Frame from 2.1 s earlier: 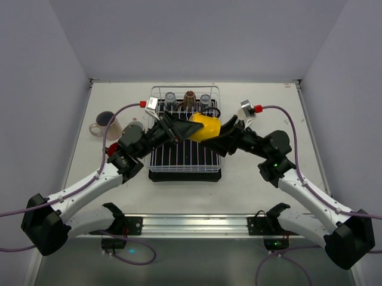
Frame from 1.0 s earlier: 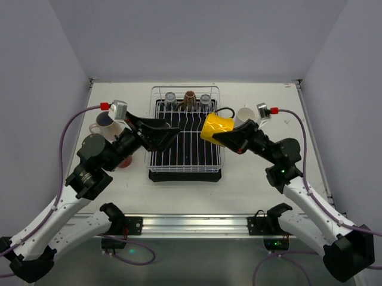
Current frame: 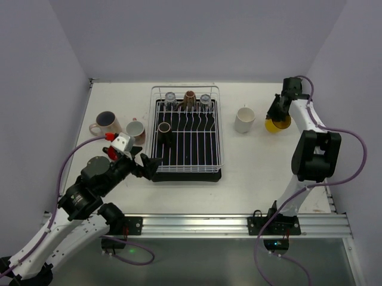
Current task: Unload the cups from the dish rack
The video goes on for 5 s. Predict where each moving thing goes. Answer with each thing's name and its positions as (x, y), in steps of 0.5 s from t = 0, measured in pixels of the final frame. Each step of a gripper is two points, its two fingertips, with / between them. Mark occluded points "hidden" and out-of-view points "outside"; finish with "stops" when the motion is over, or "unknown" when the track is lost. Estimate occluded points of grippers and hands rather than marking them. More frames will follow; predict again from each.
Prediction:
yellow mug: (278, 122) (270, 123) (268, 121) stops
small black mug: (165, 133) (165, 133) (165, 133) (165, 133) hidden hidden hidden hidden (194, 142) (192, 142) (221, 133)
robot's left gripper: (144, 148)/(162, 159) (145, 149)/(163, 159) (144, 148)/(164, 157) (152, 136)/(172, 142) (161, 130)/(179, 134) (157, 125)/(175, 126) (163, 126)/(175, 128) (175, 122)/(185, 124) (190, 137)/(193, 140) (187, 137)/(190, 141) (162, 125)/(176, 133)
robot's right gripper: (268, 118)/(269, 119) (261, 120)/(262, 121) (256, 113)/(267, 119) (262, 105)/(274, 111) (254, 127)/(262, 130) (248, 133)/(256, 135) (244, 135)/(251, 135) (214, 147)/(219, 145) (197, 150)/(198, 148) (190, 144)/(190, 144) (218, 132)/(218, 132)

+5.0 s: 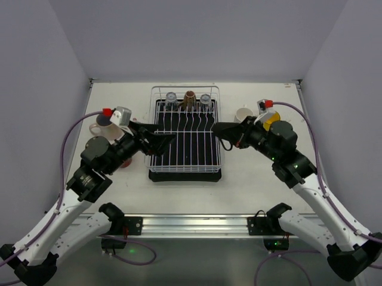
small black mug: (224, 132) (242, 145) (240, 147) stops
clear glass: (171, 101) (171, 101) (171, 101) (171, 101) (171, 101) hidden hidden hidden hidden (183, 111) (190, 122)
robot's left gripper: (159, 126)/(175, 134) (143, 142)/(163, 150) (142, 142)/(162, 150) (143, 142)/(164, 148) (159, 113)/(178, 115) (168, 95)/(183, 96) (166, 98)/(179, 100) (166, 98)/(176, 99) (160, 91)/(171, 90) (179, 113)/(184, 113) (186, 122)/(188, 122)
robot's right gripper: (222, 131)/(222, 131) (236, 143)/(237, 143) (233, 145)/(233, 145) (228, 139)/(238, 139) (231, 135)/(238, 135) (228, 139)/(234, 138) (226, 141)/(231, 140) (219, 145)/(225, 144) (208, 138)/(213, 138) (196, 128)/(202, 128) (190, 127)/(192, 127)

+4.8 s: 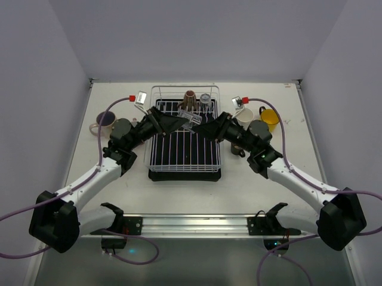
clear glass: (190, 121) (190, 125) (211, 130) hidden (259, 146) (259, 146) (259, 146) hidden hidden hidden hidden
brown striped mug: (189, 101) (189, 101) (189, 101) (189, 101) (189, 101) (189, 101) (189, 101) hidden hidden hidden (186, 79)
robot's left gripper: (185, 120)/(187, 120) (185, 124)/(188, 123) (167, 123)/(179, 129) (141, 139)/(159, 146) (140, 141)/(159, 149) (140, 141)/(159, 149) (154, 130)/(173, 136) (181, 101)/(200, 104) (179, 93)/(196, 96) (183, 96)/(196, 99) (182, 88)/(194, 90)
robot's right gripper: (193, 128)/(196, 128) (188, 127)/(188, 127) (218, 130)/(218, 130) (258, 140)/(259, 140) (253, 144)/(254, 144) (250, 141)/(256, 142) (250, 128)/(259, 131) (239, 142)/(246, 143) (236, 144)/(243, 144) (232, 146)/(238, 145) (223, 145)/(231, 144)

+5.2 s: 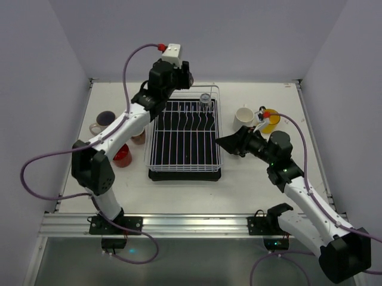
brown striped mug: (186, 79) (188, 99) (193, 126) (207, 140) (224, 153) (237, 166) (237, 169) stops
robot's left gripper: (177, 72)/(190, 74) (182, 108)/(189, 107) (189, 124)/(192, 122) (188, 129)/(190, 127) (171, 118)/(184, 123) (142, 138)/(161, 146) (139, 142)/(159, 149) (141, 142)/(160, 149) (164, 128)/(182, 134) (193, 107)/(210, 111) (200, 95)/(215, 100)
robot's right gripper: (216, 140)/(224, 140) (205, 138)/(211, 134) (193, 138)/(198, 133) (187, 135)/(187, 134) (204, 144)/(205, 143) (236, 170)/(237, 170) (230, 173)/(231, 173) (226, 172)/(234, 172) (234, 160)/(242, 160) (243, 154)/(249, 153) (239, 160)/(245, 158)

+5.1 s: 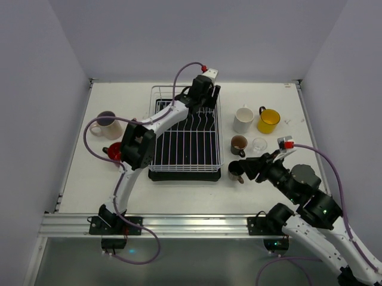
clear glass: hidden hidden (202, 96) (195, 134) (196, 135) (226, 133) hidden (264, 138) (262, 140) (261, 142) (261, 143)
robot's left gripper: (201, 96)/(215, 100) (202, 95)/(211, 98) (194, 87)/(203, 89) (189, 129)/(193, 130) (190, 130)/(192, 132) (171, 123)/(182, 129) (144, 143)/(162, 153) (139, 147)/(157, 159) stops
robot's right gripper: (239, 160)/(244, 158) (231, 161)/(239, 158) (215, 146)/(225, 143) (200, 139)/(208, 135) (194, 138)/(195, 137) (213, 136)/(214, 136) (258, 140)/(259, 140) (257, 137)/(257, 137) (256, 140)/(257, 140) (254, 143)/(255, 143) (251, 137)/(259, 138)

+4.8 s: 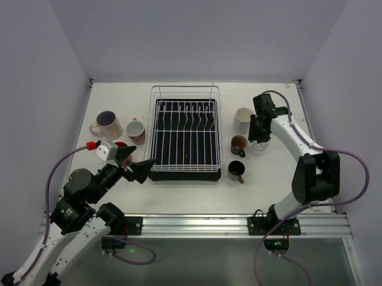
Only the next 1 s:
robot's left gripper: (137, 147)/(155, 159) (142, 145)/(160, 156) (108, 115)/(131, 127)
robot's right gripper: (252, 141)/(257, 142) (246, 125)/(265, 127) (278, 140)/(298, 135)

